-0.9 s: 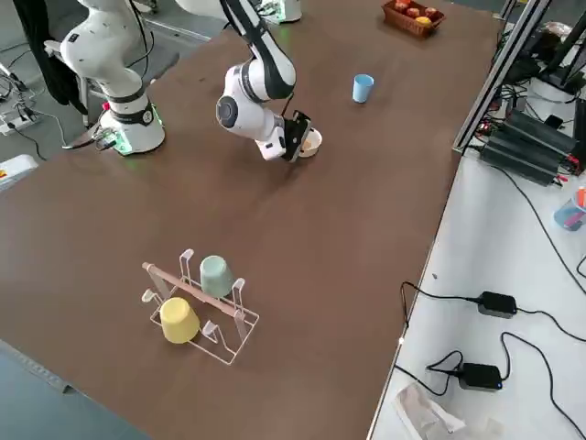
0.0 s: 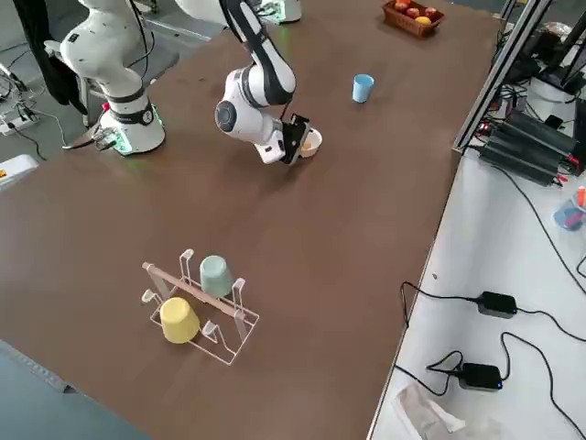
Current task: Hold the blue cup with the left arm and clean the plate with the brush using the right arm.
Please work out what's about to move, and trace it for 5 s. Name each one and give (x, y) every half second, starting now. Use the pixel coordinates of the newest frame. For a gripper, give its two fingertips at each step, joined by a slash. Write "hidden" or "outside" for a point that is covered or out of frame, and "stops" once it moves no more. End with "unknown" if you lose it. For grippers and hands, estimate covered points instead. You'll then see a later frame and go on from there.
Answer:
robot's right gripper: (300, 153)/(310, 130) (300, 156)/(310, 130) (301, 159)/(311, 134) (299, 165)/(310, 140) (298, 170)/(309, 145) (296, 173)/(308, 148) (293, 174)/(307, 149) (293, 174)/(308, 150) (291, 172)/(308, 147) (289, 170)/(306, 146) (286, 164)/(305, 141)

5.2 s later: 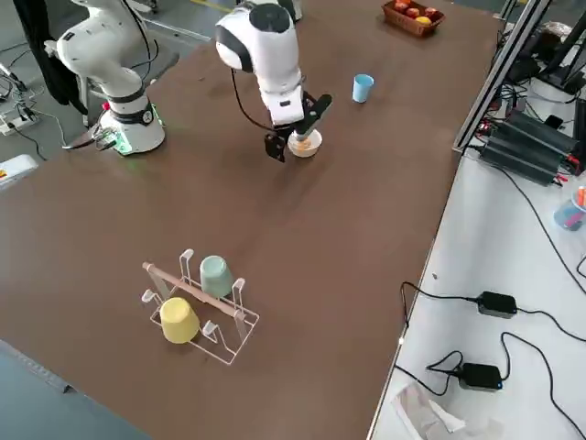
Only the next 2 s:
robot's right gripper: (281, 158)/(300, 135) (276, 140)/(297, 119) (274, 104)/(296, 83) (274, 65)/(299, 45) (270, 43)/(297, 25)

